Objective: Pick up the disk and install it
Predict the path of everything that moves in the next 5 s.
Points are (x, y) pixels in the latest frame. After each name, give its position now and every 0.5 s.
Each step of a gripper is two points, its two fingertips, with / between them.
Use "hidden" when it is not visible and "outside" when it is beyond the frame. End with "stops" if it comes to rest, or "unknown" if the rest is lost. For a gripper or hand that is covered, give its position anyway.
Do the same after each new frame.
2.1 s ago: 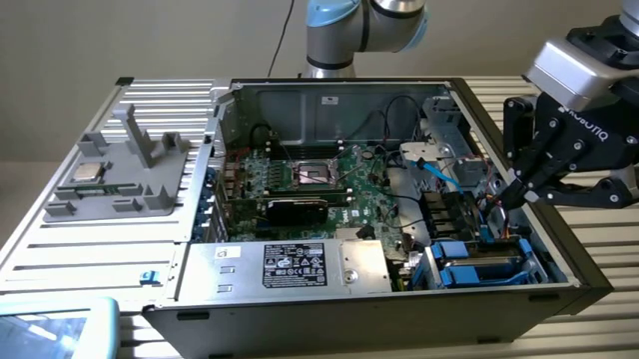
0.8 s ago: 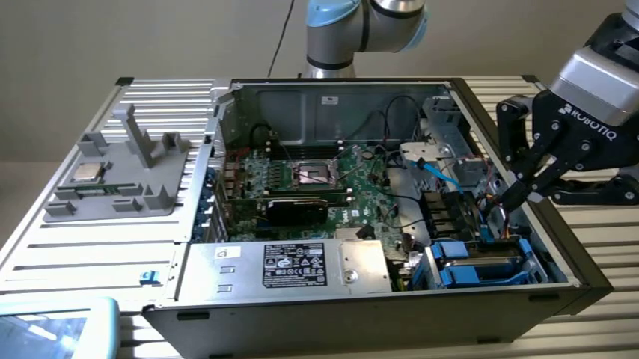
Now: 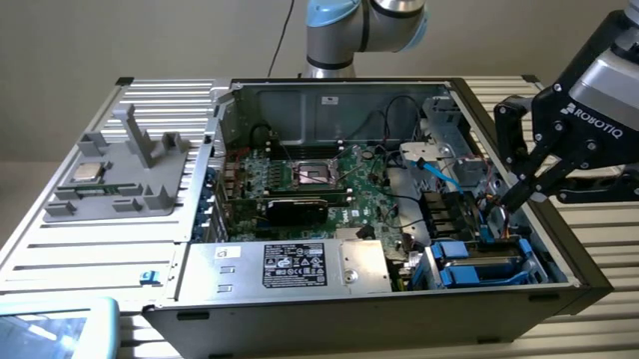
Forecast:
gripper: (510, 203)/(511, 203) (510, 204)/(511, 204) (511, 205)/(511, 205) (511, 206)/(511, 206) (511, 206)/(511, 206) (511, 206)/(511, 206) (514, 206)/(514, 206) (521, 205)/(522, 205) (525, 204)/(526, 204) stops

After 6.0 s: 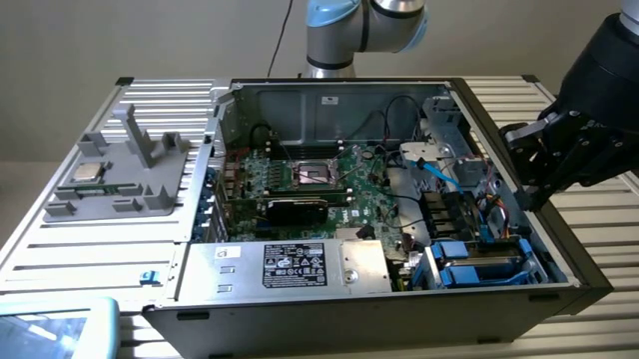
gripper: (526, 202)/(527, 202) (526, 201)/(526, 201) (525, 202)/(525, 202) (518, 205)/(519, 205) (514, 211)/(515, 211) (513, 213)/(513, 213) (512, 217)/(512, 217) (509, 222)/(510, 222) (504, 227)/(504, 227) (500, 232)/(501, 232) (496, 235)/(496, 235)

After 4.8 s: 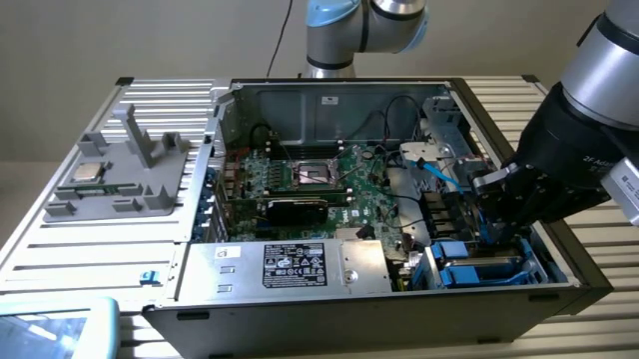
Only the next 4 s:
gripper: (497, 234)/(498, 234) (494, 236)/(495, 236) (494, 235)/(495, 235) (504, 232)/(505, 232) (503, 233)/(504, 233) (500, 236)/(501, 236) (505, 229)/(506, 229) (509, 217)/(510, 217) (506, 205)/(507, 205)

